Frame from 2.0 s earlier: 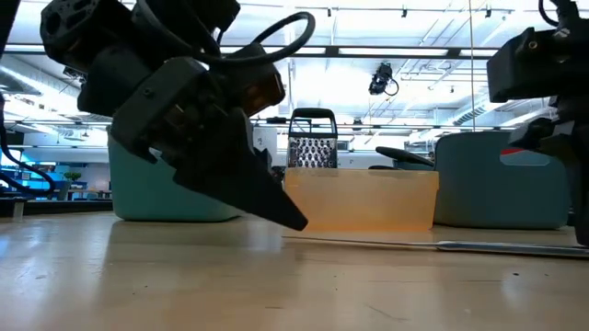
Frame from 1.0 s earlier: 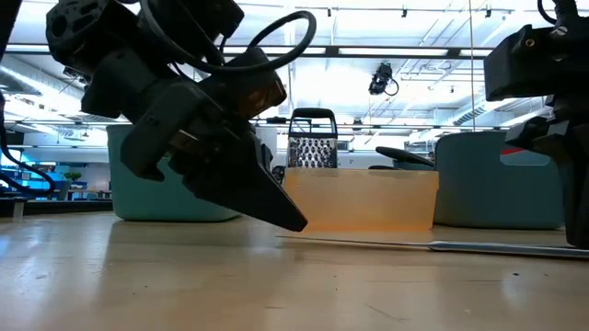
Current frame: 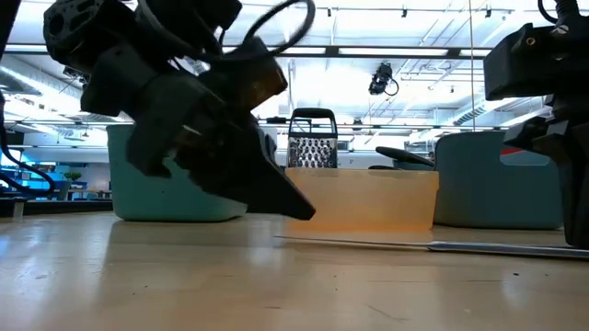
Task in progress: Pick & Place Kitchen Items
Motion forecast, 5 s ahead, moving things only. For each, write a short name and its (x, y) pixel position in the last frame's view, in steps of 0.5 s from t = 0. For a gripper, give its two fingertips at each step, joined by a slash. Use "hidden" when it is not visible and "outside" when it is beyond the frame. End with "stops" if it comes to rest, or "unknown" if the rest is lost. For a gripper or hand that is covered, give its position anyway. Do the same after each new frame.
robot's left gripper: (310, 215)/(310, 215) (295, 233)/(295, 233) (294, 264)/(294, 265) (299, 240)/(298, 240) (294, 251)/(294, 252) (293, 253)/(292, 254) (292, 255)/(292, 255) (295, 252)/(294, 253) (301, 239)/(298, 241) (302, 225)/(297, 226) (313, 220)/(303, 225)
robot's right gripper: outside outside outside/(586, 266) outside/(581, 212) outside outside outside outside outside outside/(579, 271) outside/(578, 269)

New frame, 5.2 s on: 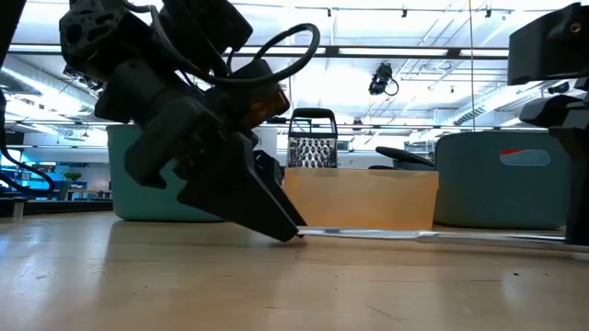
silver table knife: (425, 236) (422, 232) (421, 232) (420, 235) (418, 235) (416, 236) (413, 236) (413, 236) hidden hidden hidden
robot's left gripper: (306, 230)/(293, 237) (303, 233)/(287, 233) (309, 224)/(303, 221) (303, 230)/(302, 230) (299, 234)/(299, 234) (296, 237)/(296, 237) (286, 154)/(278, 149) outside (156, 52)/(156, 52) (152, 67)/(152, 66) (151, 66)/(150, 65)
robot's right gripper: outside/(575, 268) outside/(575, 272) outside/(577, 273) outside/(576, 275) (572, 271)/(552, 257) (577, 281)/(571, 278) (576, 281)/(570, 278) (571, 280)/(565, 277) (557, 273)/(551, 271) (444, 79)/(441, 82) outside

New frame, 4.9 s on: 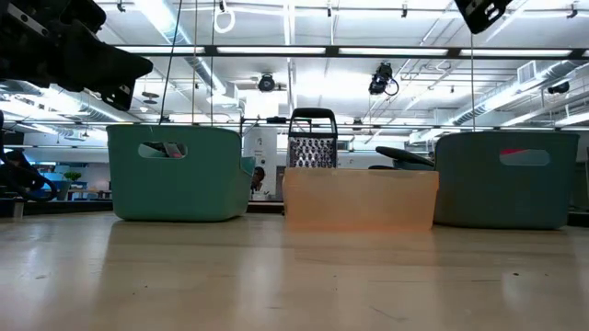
silver table knife: hidden hidden hidden (444, 19) (364, 74) (354, 156) hidden hidden hidden hidden hidden
robot's left gripper: (151, 66)/(150, 65) (152, 67)/(150, 65) (152, 67)/(150, 66) (155, 69)/(154, 68) (158, 71)/(156, 70) (157, 71)/(156, 69) (157, 70)/(156, 68) (155, 68)/(154, 66) (155, 69)/(154, 67) (151, 63)/(149, 62) (139, 49)/(139, 48)
robot's right gripper: outside (468, 15)/(466, 18) (471, 51)/(470, 53) (452, 47)/(452, 49) (410, 91)/(411, 92) (398, 157)/(399, 157) (386, 188)/(388, 188) (390, 216)/(392, 216) (369, 186)/(375, 188) (358, 75)/(358, 75) outside

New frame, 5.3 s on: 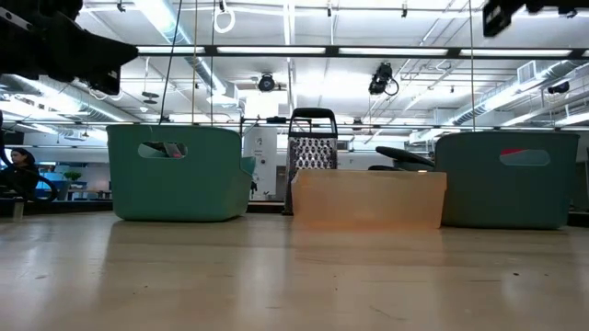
robot's left gripper: (135, 52)/(135, 52) (138, 67)/(138, 67) (136, 72)/(136, 72) (132, 72)/(132, 72) (126, 69)/(124, 68) stops
robot's right gripper: outside (480, 17)/(480, 17) (470, 58)/(470, 58) (471, 66)/(471, 66) (468, 76)/(466, 78) stops

